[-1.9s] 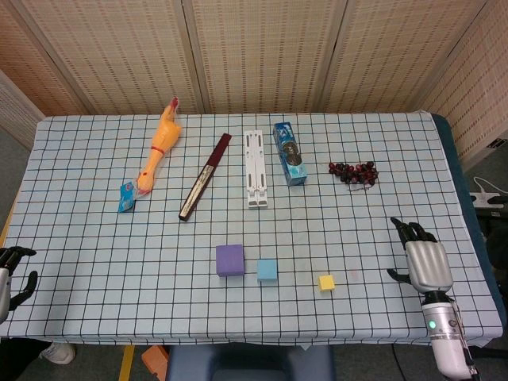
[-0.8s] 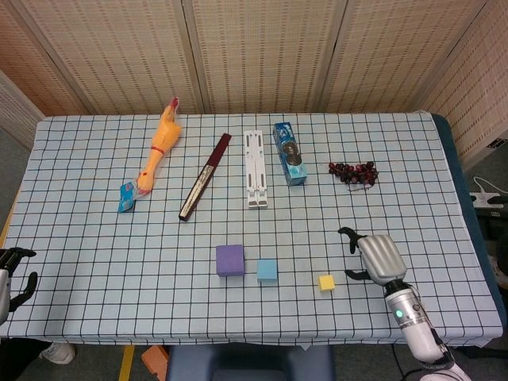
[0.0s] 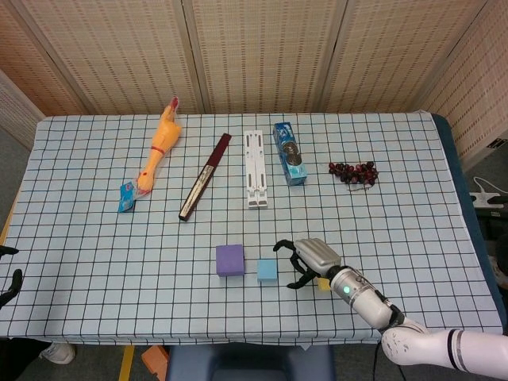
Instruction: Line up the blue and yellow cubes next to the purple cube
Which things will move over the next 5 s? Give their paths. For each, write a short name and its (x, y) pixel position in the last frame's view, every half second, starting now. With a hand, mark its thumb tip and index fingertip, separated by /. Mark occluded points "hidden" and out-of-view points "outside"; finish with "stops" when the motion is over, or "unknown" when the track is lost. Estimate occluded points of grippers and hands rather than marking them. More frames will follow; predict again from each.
light blue cube: (268, 270) (268, 270) (268, 270) (267, 270) (266, 261) (259, 257) (254, 258) stops
left robot hand: (18, 270)/(17, 251) (6, 272)/(3, 252) (5, 273)/(2, 253) (6, 273)/(4, 254) (6, 272)/(3, 253) (3, 272)/(0, 252) (2, 272)/(0, 252) (3, 272)/(0, 252) stops
right robot hand: (287, 286)/(275, 250) (279, 285)/(269, 254) (275, 285)/(266, 257) (271, 280)/(266, 258) (269, 270)/(265, 249) (263, 266)/(260, 244) (258, 267)/(255, 245) (257, 268)/(253, 246) (259, 269)/(253, 246) (263, 268)/(252, 233) (274, 254)/(266, 242)

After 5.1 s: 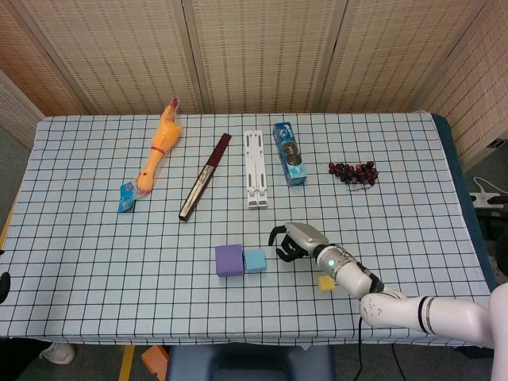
right robot hand: (277, 250)/(270, 244) (283, 249)/(276, 252) (286, 260)/(273, 259) (280, 265)/(266, 259) (277, 265)/(261, 259) (279, 264)/(264, 253) (287, 263)/(275, 240) (326, 293)/(313, 262) (340, 300)/(329, 270) stops

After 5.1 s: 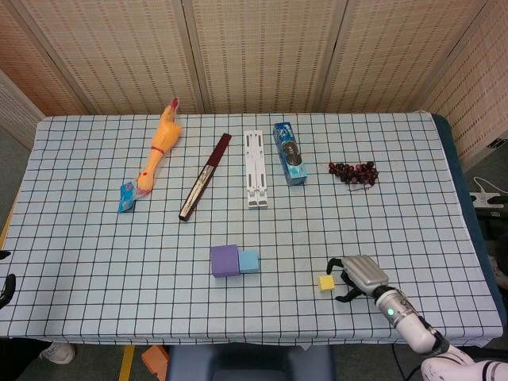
small yellow cube: (326, 283) (326, 283) (324, 278) (306, 266) (288, 257) (276, 259) (271, 260) (268, 259) stops
right robot hand: (337, 298)/(328, 273) (333, 294)/(327, 274) (330, 285)/(326, 269) (312, 272)/(308, 257) (294, 263)/(291, 248) (283, 264)/(279, 249) (277, 264)/(274, 250) (274, 264)/(271, 249) (271, 264)/(269, 250) (275, 266)/(268, 244) (287, 264)/(283, 252)

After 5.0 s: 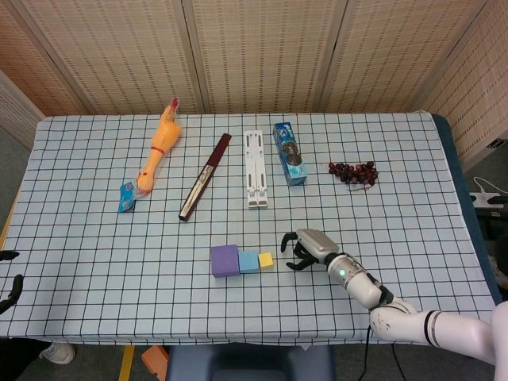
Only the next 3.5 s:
right robot hand: (287, 264)/(283, 252) (285, 265)/(281, 261) (281, 265)/(278, 262) (279, 264)/(276, 262) (277, 263)/(274, 261) (275, 263)/(271, 260) (276, 263)/(271, 259) (290, 264)/(283, 252)

